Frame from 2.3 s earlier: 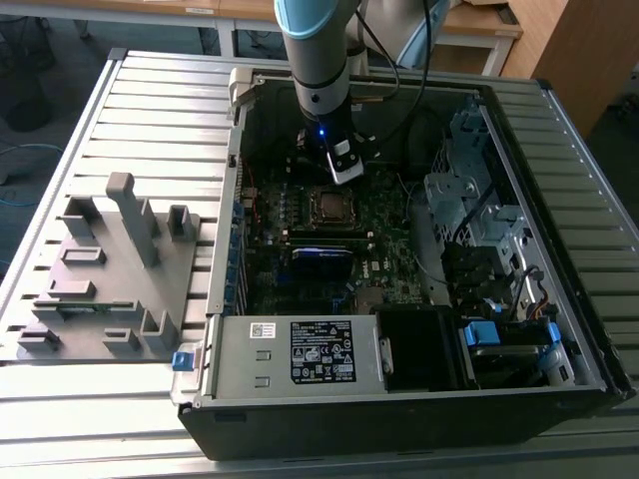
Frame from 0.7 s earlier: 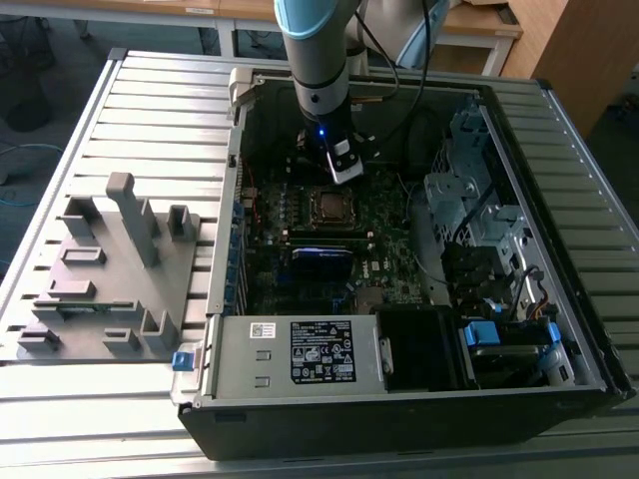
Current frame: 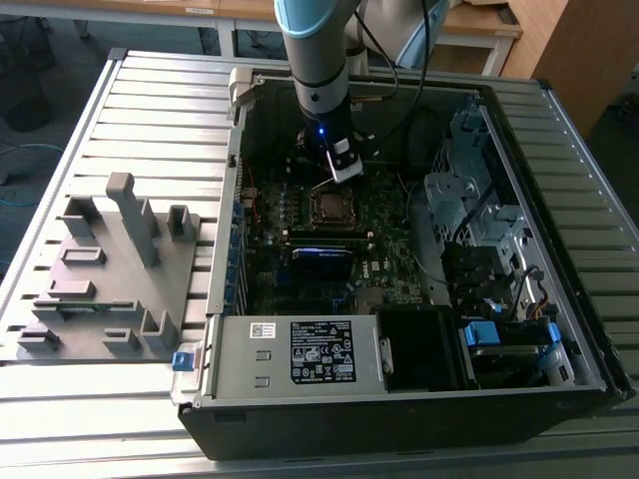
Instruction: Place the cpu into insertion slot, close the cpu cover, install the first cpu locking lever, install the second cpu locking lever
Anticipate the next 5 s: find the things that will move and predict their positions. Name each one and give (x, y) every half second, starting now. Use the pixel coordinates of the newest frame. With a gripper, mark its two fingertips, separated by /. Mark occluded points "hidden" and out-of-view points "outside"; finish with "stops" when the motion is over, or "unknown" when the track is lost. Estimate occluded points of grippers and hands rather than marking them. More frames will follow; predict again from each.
robot gripper: (338, 181)/(343, 179) (338, 180)/(343, 178) (339, 178)/(344, 176) (339, 175)/(344, 173) (339, 174)/(344, 172) (339, 174)/(344, 172) (340, 171)/(345, 169) (340, 167)/(345, 165) stops

